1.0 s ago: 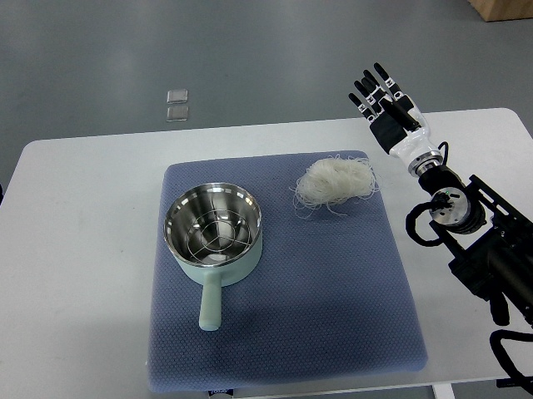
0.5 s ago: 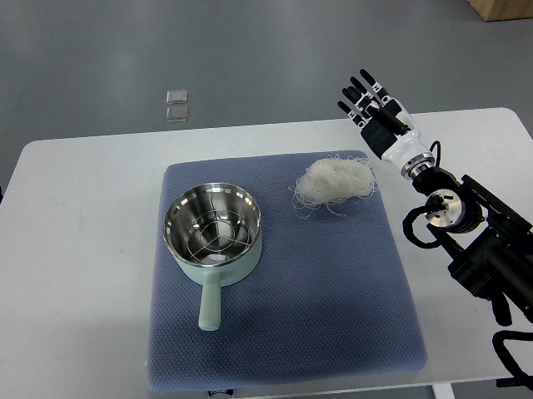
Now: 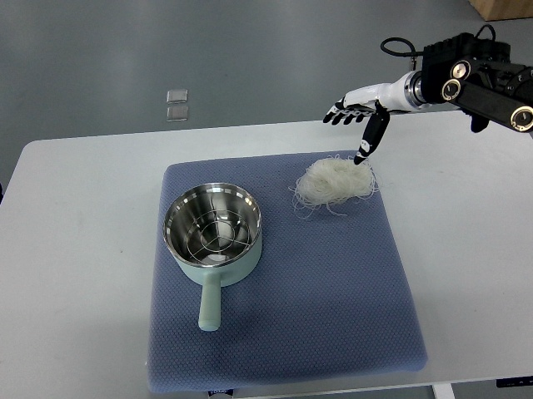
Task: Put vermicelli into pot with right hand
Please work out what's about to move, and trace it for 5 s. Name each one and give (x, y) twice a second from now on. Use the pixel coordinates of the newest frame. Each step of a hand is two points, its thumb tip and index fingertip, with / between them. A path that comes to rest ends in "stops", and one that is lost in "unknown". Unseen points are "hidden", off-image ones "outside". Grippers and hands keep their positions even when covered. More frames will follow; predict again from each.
white vermicelli bundle: (335, 182) (335, 182) (335, 182) (332, 176) (326, 161) (279, 119) (217, 142) (207, 187) (213, 210) (214, 220) (215, 219)
right robot hand: (357, 162)/(326, 121) (358, 161)/(327, 122) (341, 187)/(316, 147) (335, 192)/(314, 152) (324, 174)/(309, 136) (276, 132)/(258, 86) (215, 155)/(190, 108) (205, 199)/(181, 157) (215, 216)/(183, 175) (198, 177)/(164, 125) (291, 101)/(279, 53)

